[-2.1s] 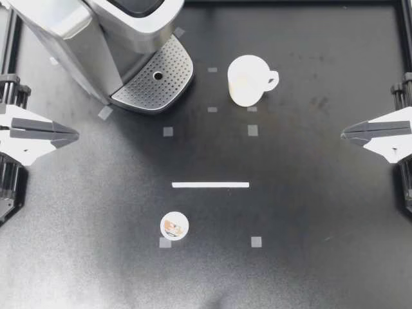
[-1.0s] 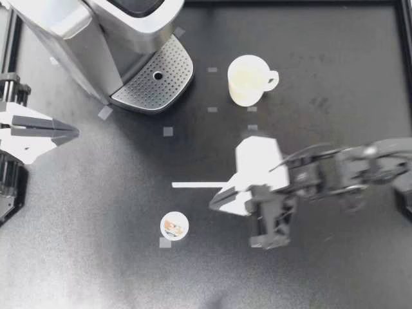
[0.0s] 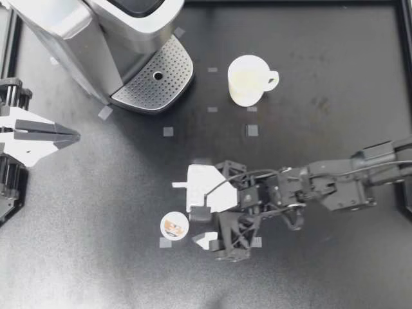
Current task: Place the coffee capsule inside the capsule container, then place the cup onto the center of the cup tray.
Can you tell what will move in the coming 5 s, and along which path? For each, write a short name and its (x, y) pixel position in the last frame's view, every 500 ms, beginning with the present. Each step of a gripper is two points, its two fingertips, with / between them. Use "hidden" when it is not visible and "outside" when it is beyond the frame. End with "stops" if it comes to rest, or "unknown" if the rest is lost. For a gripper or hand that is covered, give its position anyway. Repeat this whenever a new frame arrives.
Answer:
coffee capsule: (174, 226) (174, 226) (174, 226) (173, 226) (172, 225) (172, 225) (187, 217) (221, 207) (250, 200) (260, 199) (261, 199)
robot's left gripper: (70, 135)/(69, 137) (70, 135)/(69, 137) (70, 135)/(69, 137) (70, 135)/(70, 137) (70, 135)/(70, 137) (71, 136)/(70, 137) (109, 140)/(109, 142) (139, 112)/(140, 114) (147, 72)/(148, 74) (160, 52)/(160, 53) (157, 49)/(157, 50)
robot's right gripper: (196, 245)/(197, 195) (188, 254)/(188, 205) (181, 254)/(181, 206) (174, 250)/(174, 202) (170, 249)/(170, 202) (171, 242)/(171, 209) (186, 233)/(186, 196) (225, 223)/(222, 187) (259, 213)/(256, 180) (268, 212)/(264, 180) (269, 212)/(265, 180)

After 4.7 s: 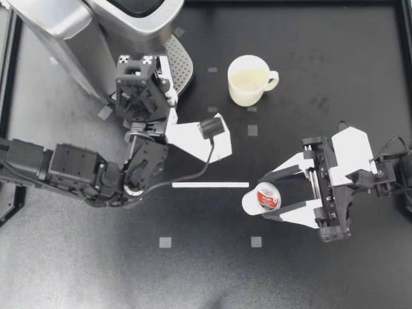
coffee capsule: (261, 199) (261, 199) (261, 199) (261, 198) (258, 198) (256, 198) (250, 169) (238, 96) (227, 23) (186, 9) (170, 8)
silver and black coffee machine lid: (136, 11) (136, 10) (135, 9) (135, 8) (128, 4) (123, 3) (119, 2) (116, 2) stops
robot's left gripper: (157, 51)/(158, 52) (158, 47)/(158, 48) (151, 34)/(151, 35) (139, 20)/(139, 21) outside outside outside outside outside outside outside
robot's right gripper: (269, 212)/(265, 180) (269, 212)/(265, 180) (269, 212)/(265, 180) (268, 212)/(264, 180) (266, 212)/(262, 179) (265, 211)/(261, 179) (262, 211)/(258, 178) (252, 170)/(250, 134) (232, 40)/(245, 0) (183, 22)/outside (169, 21)/outside

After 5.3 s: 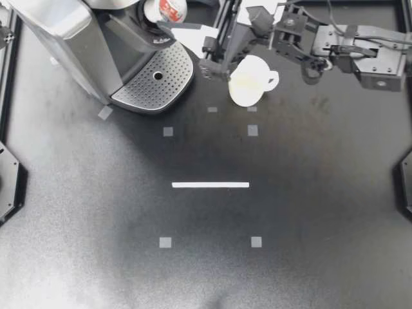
coffee capsule: (165, 9) (162, 11) (159, 13) (158, 14) (158, 14) hidden hidden hidden hidden hidden hidden
silver and black coffee machine lid: (113, 2) (113, 2) (113, 2) (113, 2) (113, 2) (118, 4) (128, 7) (133, 10) stops
robot's right gripper: (164, 21)/outside (156, 22)/outside (151, 30)/outside (176, 36)/outside (231, 48)/outside (248, 47)/outside (266, 46)/outside (275, 49)/outside (284, 55)/(298, 3) (298, 58)/(312, 6) (306, 62)/(319, 10)

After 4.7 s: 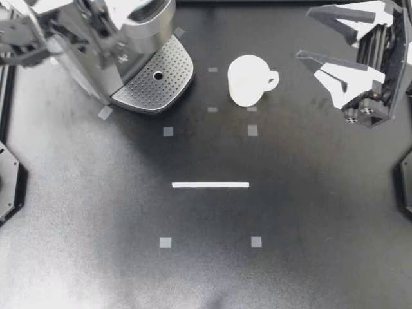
white cup: (250, 80) (250, 80) (250, 80) (250, 80) (250, 80) (250, 80) (250, 80) (250, 80) (249, 80) (235, 76) (202, 67)
robot's left gripper: outside outside outside outside outside outside outside outside outside outside (56, 2)/(57, 4)
robot's right gripper: (306, 59)/(319, 6) (306, 63)/(318, 11) (286, 78)/(300, 27) (300, 76)/(308, 28) (288, 89)/(288, 48) (277, 91)/(279, 55) (274, 90)/(278, 54) (271, 95)/(275, 62) (270, 90)/(272, 67) (265, 82)/(265, 78) (221, 71)/(221, 66)

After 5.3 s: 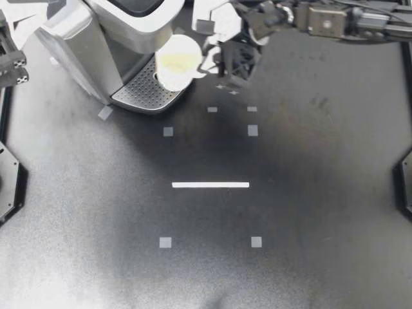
white cup: (180, 62) (171, 61) (165, 60) (164, 63) stops
robot's left gripper: (52, 2)/(53, 3) (54, 7)/(55, 8) (48, 9)/(49, 11) (47, 9)/(48, 10) outside outside outside outside outside outside outside
robot's right gripper: (202, 66)/(202, 61) (192, 65)/(192, 61) (186, 64)/(186, 59) (185, 79)/(188, 48) (196, 78)/(201, 46) (235, 74)/(243, 40) (249, 67)/(263, 34) (249, 63)/(263, 31) (249, 64)/(264, 31) (249, 65)/(263, 33) (246, 71)/(259, 38)

